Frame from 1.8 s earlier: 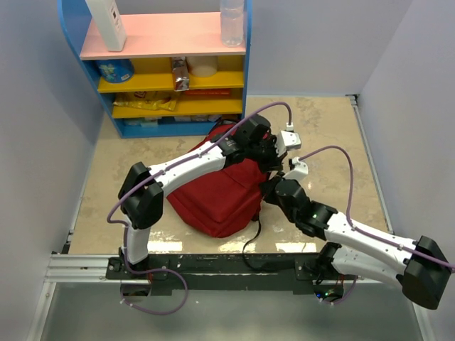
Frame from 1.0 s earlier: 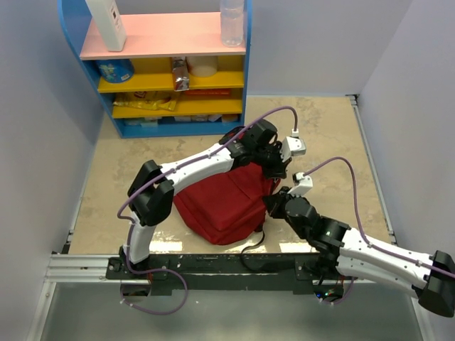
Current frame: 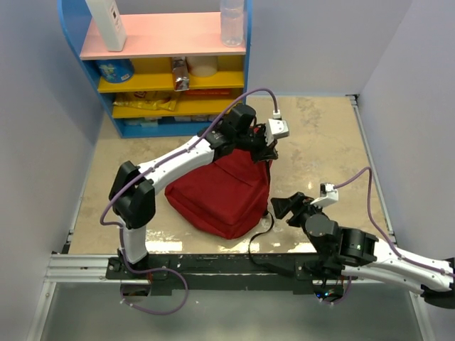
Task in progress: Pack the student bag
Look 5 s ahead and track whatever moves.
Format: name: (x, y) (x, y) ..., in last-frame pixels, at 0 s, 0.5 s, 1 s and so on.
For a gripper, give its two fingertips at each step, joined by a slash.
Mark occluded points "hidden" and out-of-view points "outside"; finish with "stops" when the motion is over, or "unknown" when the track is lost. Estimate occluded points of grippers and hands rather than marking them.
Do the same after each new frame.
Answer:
red backpack: (223, 185) (219, 190) (209, 204) (211, 206) (212, 207) (213, 206) (214, 204) (215, 200) (215, 195) (215, 190) (216, 188)
robot's left gripper: (278, 156)/(278, 156) (266, 171)/(266, 171) (256, 203)/(256, 203) (252, 215)/(252, 215) (249, 217)/(249, 217) (250, 215)/(250, 215) (249, 214)/(249, 214) (252, 199)/(252, 199) (261, 192)/(261, 192) (279, 162)/(279, 162) (279, 161)/(279, 161)
robot's right gripper: (271, 199)/(287, 203) (275, 185)/(292, 190) (259, 176)/(274, 181) (244, 180)/(257, 181) (248, 189)/(262, 186) (262, 177)/(262, 177) (279, 177)/(279, 177) (281, 179)/(288, 180) (275, 176)/(292, 176) (261, 186)/(277, 184) (252, 183)/(268, 181)

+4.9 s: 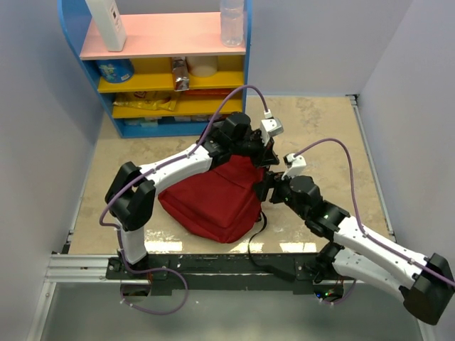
red backpack: (216, 188) (218, 188) (223, 192) (223, 193) (222, 193) (223, 193) (229, 197) (231, 197) (232, 196) (227, 191) (228, 192)
robot's left gripper: (279, 161)/(279, 161) (279, 161)/(279, 161) (283, 156)/(283, 156) (281, 150)/(281, 150) (280, 157)/(280, 157) (285, 161)/(285, 161) (288, 158)/(288, 159) (283, 155)/(284, 155) (275, 139)/(275, 139) (263, 125)/(263, 125) (265, 128)/(265, 128)
robot's right gripper: (253, 185)/(270, 182) (263, 183)/(264, 183) (264, 200)/(265, 200) (262, 191)/(283, 192) (267, 175)/(285, 175) (271, 174)/(271, 174) (278, 186)/(279, 186) (281, 195)/(281, 195) (282, 194)/(282, 194) (260, 175)/(284, 175) (271, 142)/(294, 138)

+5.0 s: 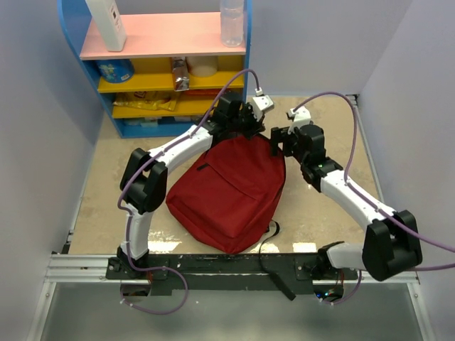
red backpack: (228, 192) (228, 192) (229, 192) (234, 193) (238, 194) (238, 197) (234, 197) (232, 197) (234, 196) (240, 192) (251, 190)
robot's left gripper: (265, 128)/(265, 128) (264, 129)/(264, 129) (264, 128)/(265, 128) (266, 128)/(266, 128) (264, 127)/(264, 127) (249, 135)/(249, 135) (239, 132)/(239, 132) (239, 132)/(239, 132) (239, 132)/(239, 132) (245, 127)/(245, 127) (253, 130)/(253, 130)
robot's right gripper: (269, 142)/(291, 137) (258, 143)/(272, 135) (266, 141)/(269, 140) (278, 143)/(278, 143) (296, 158)/(296, 158) (300, 167)/(300, 167) (272, 138)/(287, 135) (250, 144)/(258, 133) (247, 143)/(247, 143) (262, 140)/(262, 140) (285, 145)/(285, 145)

